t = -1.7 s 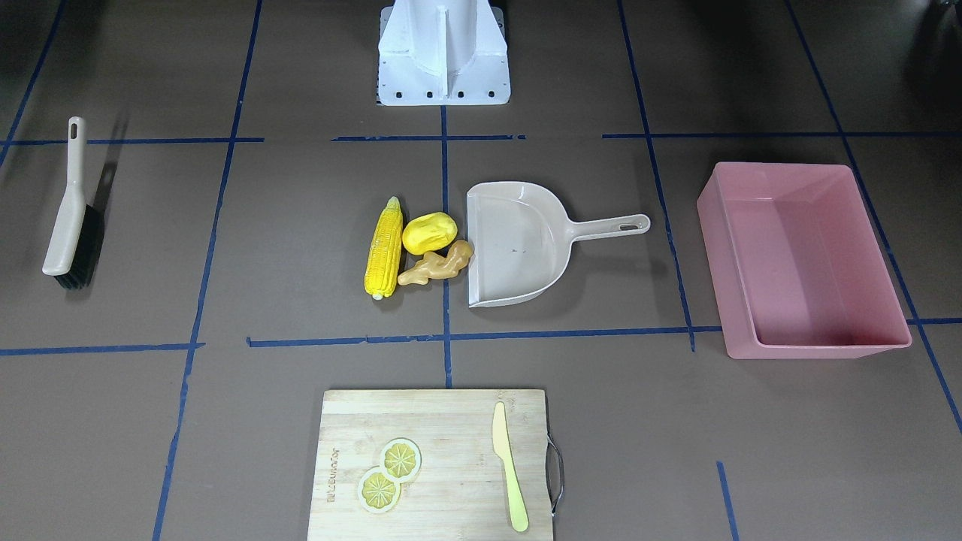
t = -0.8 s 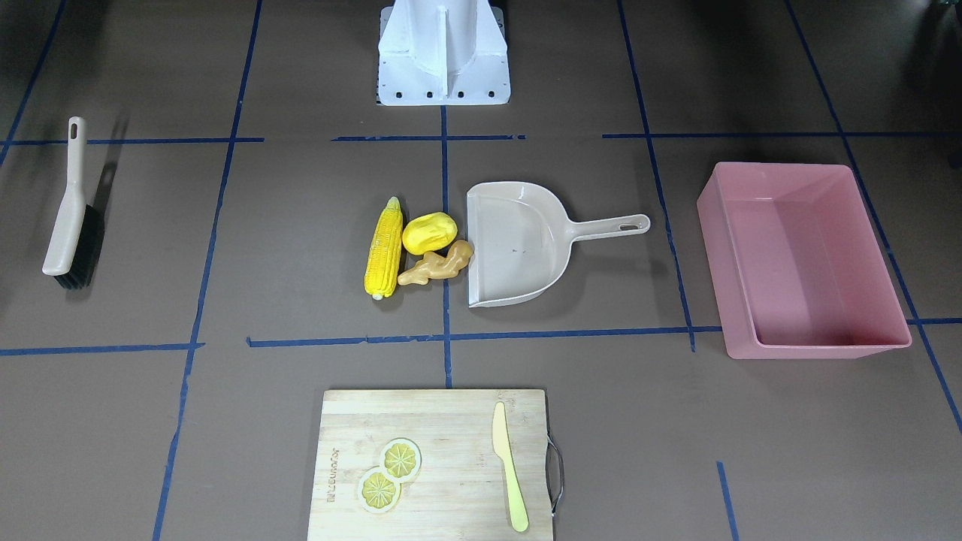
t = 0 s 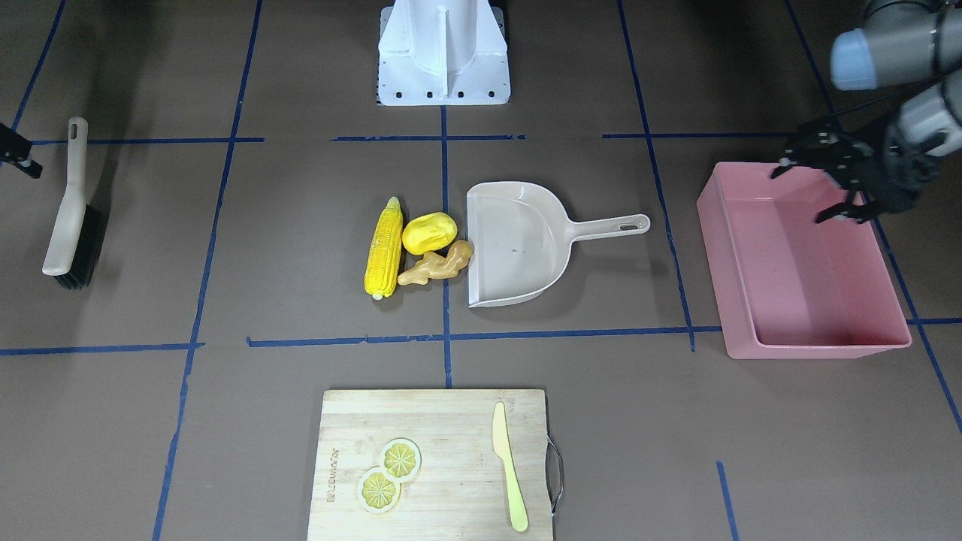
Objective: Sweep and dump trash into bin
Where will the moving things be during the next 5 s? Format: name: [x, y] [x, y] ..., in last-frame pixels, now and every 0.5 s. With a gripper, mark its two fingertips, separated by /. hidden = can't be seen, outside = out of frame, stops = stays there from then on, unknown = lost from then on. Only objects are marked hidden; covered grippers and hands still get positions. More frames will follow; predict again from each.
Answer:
white hand brush with black bristles: [72, 218] [72, 218] [77, 219] [90, 221] [103, 224] [119, 226] [140, 229] [153, 232] [165, 235] [195, 236] [251, 233]
robot's left gripper: [809, 219]/[768, 179] [707, 219]/[673, 175] [698, 227]/[661, 184] [661, 234]/[627, 189] [617, 238]/[598, 191] [621, 251]/[611, 205] [604, 251]/[599, 209] [595, 248]/[591, 207] [600, 254]/[597, 218] [602, 253]/[600, 232] [603, 253]/[601, 240]
robot's right gripper: [46, 176]/outside [91, 168]/[40, 174] [107, 166]/[55, 170] [103, 164]/[67, 167] [117, 163]/[103, 165] [151, 166]/[136, 169] [158, 169]/[144, 172] [158, 171]/[144, 173] [160, 172]/[146, 175] [225, 178]/[212, 180] [284, 174]/[270, 175]

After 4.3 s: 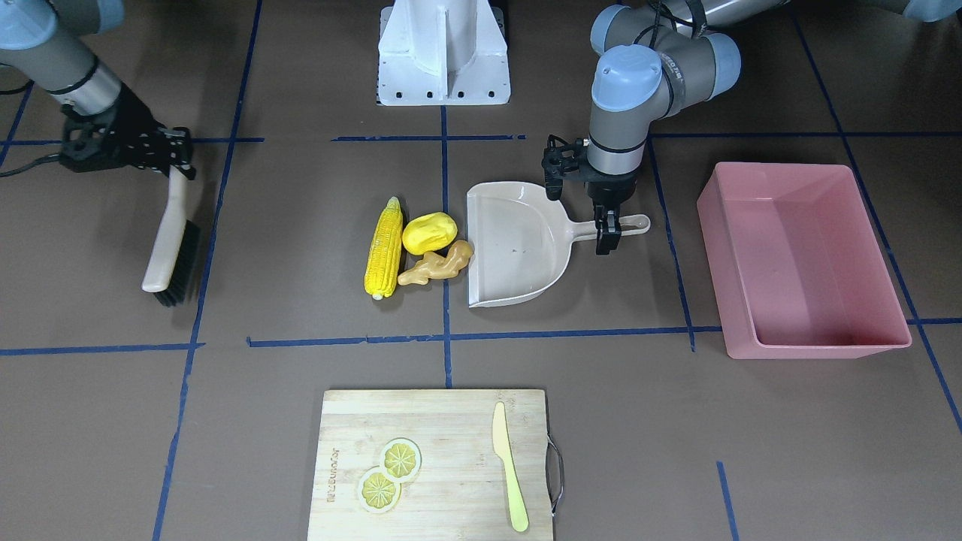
white hand brush with black bristles: [173, 237] [229, 234] [285, 231] [314, 224] [336, 216] [358, 208] [366, 210] [370, 215] [381, 212] [391, 209] [382, 206]
white dustpan: [531, 242] [533, 243] [535, 243] [527, 243] [517, 243] [506, 242] [485, 241] [460, 239] [455, 238] [450, 238] [444, 237]
yellow corn cob: [385, 249] [385, 249] [385, 249] [385, 249] [386, 249] [386, 249] [390, 249] [394, 249] [405, 249] [416, 248] [416, 247]
yellow potato: [430, 233] [430, 233] [430, 233] [430, 232] [429, 230] [429, 229] [427, 221] [426, 210] [436, 212] [445, 213] [445, 213]
tan ginger root: [436, 264] [436, 264] [436, 264] [432, 266] [428, 269] [424, 271] [424, 272] [428, 272] [440, 266] [453, 261] [455, 258]
robot's left gripper: [603, 256]/[600, 225] [603, 253]/[601, 239] [606, 254]/[604, 240] [606, 254]/[605, 240] [596, 255]/[595, 241] [583, 250]/[582, 237] [557, 247]/[556, 234] [532, 244]/[530, 231] [524, 243]/[522, 230] [521, 243]/[519, 230] [514, 245]/[512, 232]
robot's right gripper: [192, 176]/[179, 178] [265, 177]/[252, 178] [310, 170]/[296, 171] [341, 159]/[327, 160] [358, 144]/[344, 145] [372, 138]/[359, 139] [378, 147]/[365, 148] [385, 151]/[371, 152] [394, 145]/[380, 147] [407, 137]/[394, 140] [402, 132]/[388, 134]

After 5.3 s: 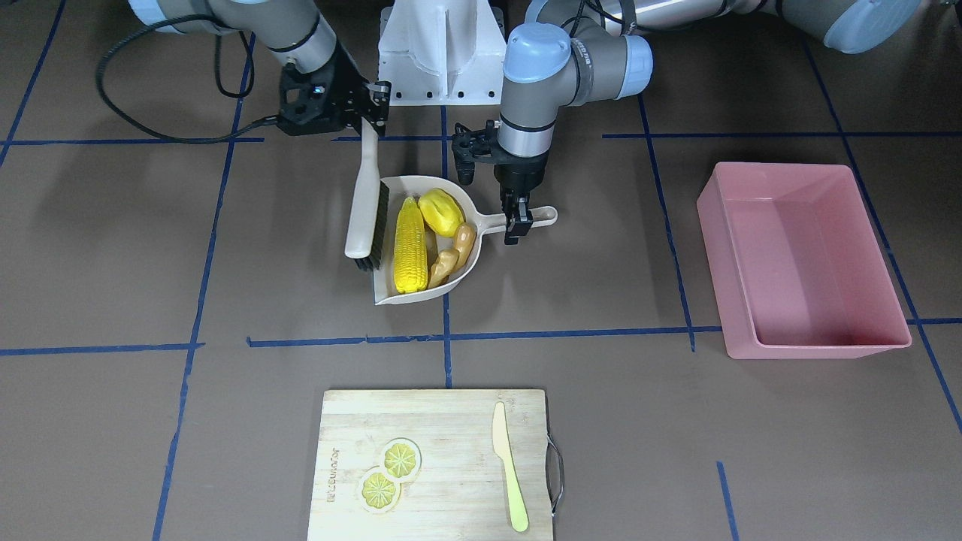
white hand brush with black bristles: [368, 204] [277, 209] [185, 213] [108, 216] [82, 215] [63, 215] [64, 215] [65, 215] [65, 215] [48, 207] [30, 200]
white dustpan: [440, 236] [516, 235] [591, 234] [677, 236] [804, 247] [905, 254] [939, 250] [960, 246] [960, 246] [838, 246] [706, 245]
yellow corn cob: [410, 246] [489, 245] [568, 244] [657, 246] [779, 257] [852, 267] [795, 277] [751, 280] stops
yellow potato: [440, 212] [513, 208] [586, 203] [671, 202] [796, 212] [890, 218] [904, 211] [895, 206] [779, 242] [784, 256] [798, 267]
tan ginger root: [452, 257] [534, 255] [615, 253] [707, 254] [836, 266] [917, 272] [874, 263] [806, 254] [744, 220] stops
robot's left gripper: [511, 245]/[508, 232] [520, 246]/[515, 233] [613, 238]/[604, 223] [767, 237]/[755, 222] [946, 256]/[931, 239] outside outside outside outside outside [762, 265]/[755, 247]
robot's right gripper: [383, 125]/[368, 127] [310, 113]/[295, 114] [220, 133]/[204, 133] [143, 143]/[127, 143] [105, 143]/[88, 143] [102, 142]/[85, 143] [102, 143]/[85, 143] [104, 142]/[87, 143] [103, 141]/[86, 142] [89, 133]/[72, 134] [59, 125]/[42, 126]

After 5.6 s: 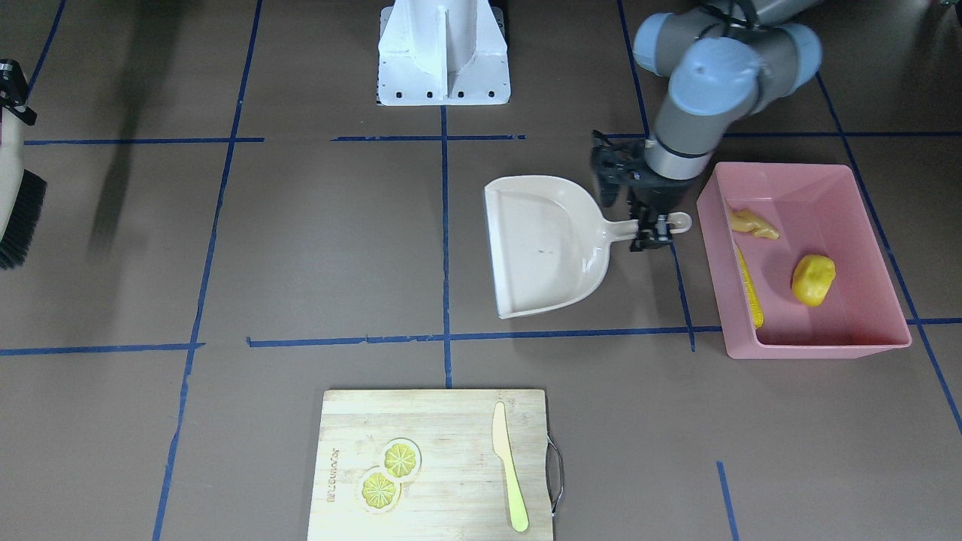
white hand brush with black bristles: [10, 191] [9, 194] [8, 196] [8, 199] [8, 202] [19, 207] [32, 211] [45, 215] [51, 214] [55, 212] [59, 210]
white dustpan: [559, 243] [536, 240] [520, 238] stops
robot's left gripper: [628, 249]/[624, 233] [594, 244]/[591, 230] [591, 247]/[589, 233] [590, 249]/[588, 236] [601, 256]/[595, 225] [734, 273]/[706, 230] [841, 262]/[796, 217] [850, 260]/[803, 215] [849, 263]/[803, 218] [850, 265]/[804, 220] [907, 266]/[852, 224]
robot's right gripper: [31, 124]/[14, 127] [28, 127]/[11, 129] [29, 129]/[12, 131] [30, 130]/[13, 132] [27, 134]/[11, 136] [28, 148]/[12, 150] [46, 152]/[30, 155] [57, 154]/[42, 157] [62, 157]/[46, 160] [70, 156]/[37, 162] [32, 158]/outside

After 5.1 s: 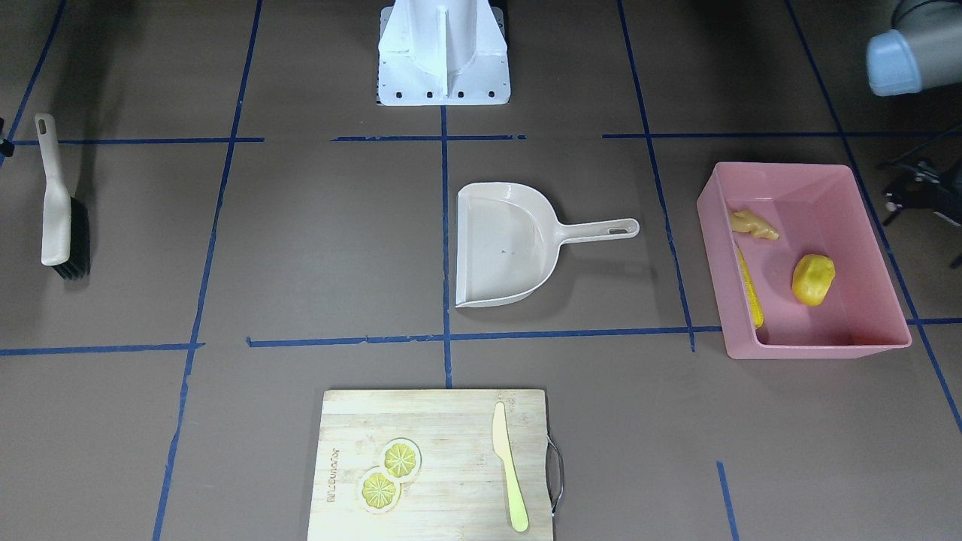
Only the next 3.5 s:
robot's left gripper: [943, 265]/[883, 225] outside outside outside outside outside outside outside
robot's right gripper: [13, 157]/outside outside outside outside stops

